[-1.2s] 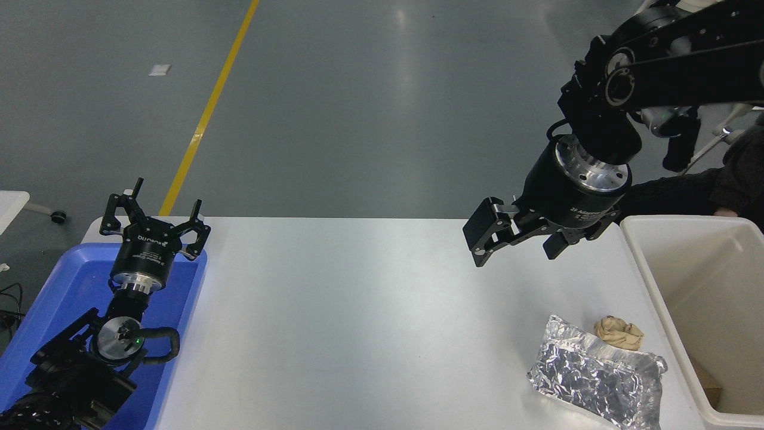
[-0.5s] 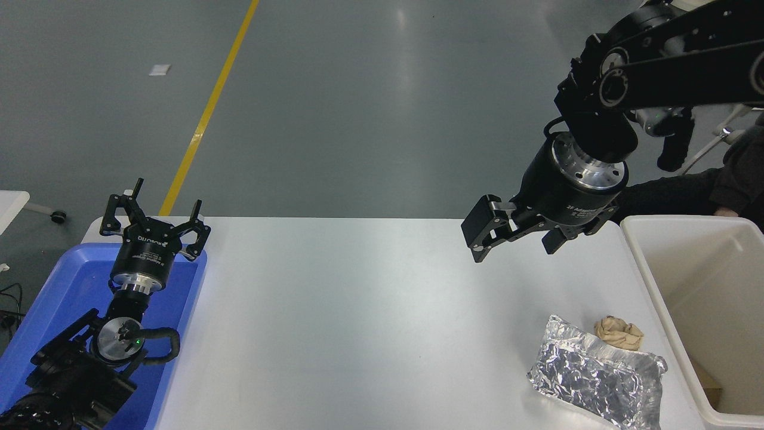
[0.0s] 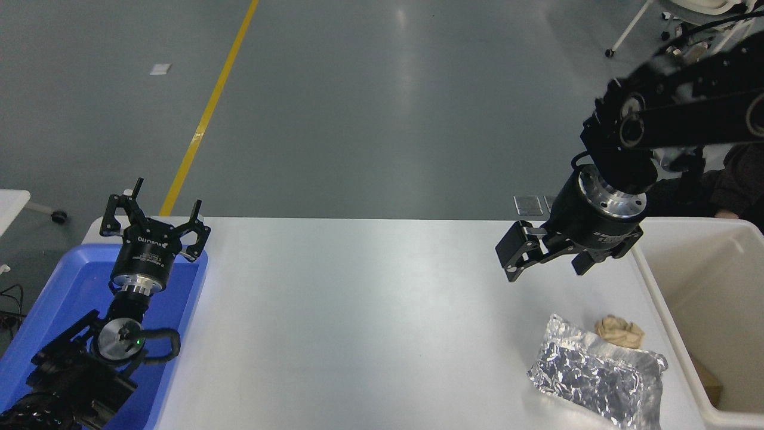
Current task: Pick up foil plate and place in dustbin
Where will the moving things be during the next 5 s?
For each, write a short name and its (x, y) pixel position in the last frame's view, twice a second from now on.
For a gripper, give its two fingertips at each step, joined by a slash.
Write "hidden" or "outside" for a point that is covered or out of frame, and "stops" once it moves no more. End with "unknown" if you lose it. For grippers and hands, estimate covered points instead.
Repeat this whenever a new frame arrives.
crumpled aluminum foil plate: (597, 375) (597, 375) (597, 375) (597, 375) (605, 371) (629, 340) (646, 272) (663, 210) (698, 177) (756, 178) (733, 254)
robot's right gripper: (530, 276)/(592, 272) (632, 336)/(694, 345) (651, 382)/(710, 399) (662, 403)/(662, 403) (660, 402)/(660, 402) (684, 360)/(684, 360) (713, 265)/(713, 265) (731, 199)/(731, 199) outside outside outside

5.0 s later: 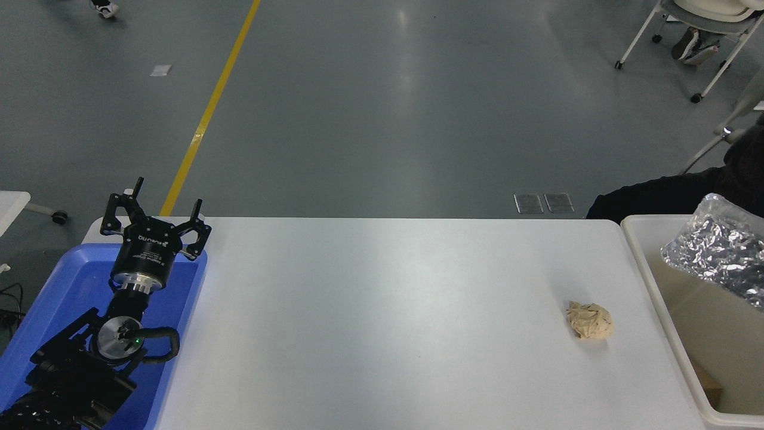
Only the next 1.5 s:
crumpled aluminum foil plate: (733, 253) (713, 295) hidden hidden
robot's right gripper: outside outside (746, 277)/outside (644, 214)/(698, 235)

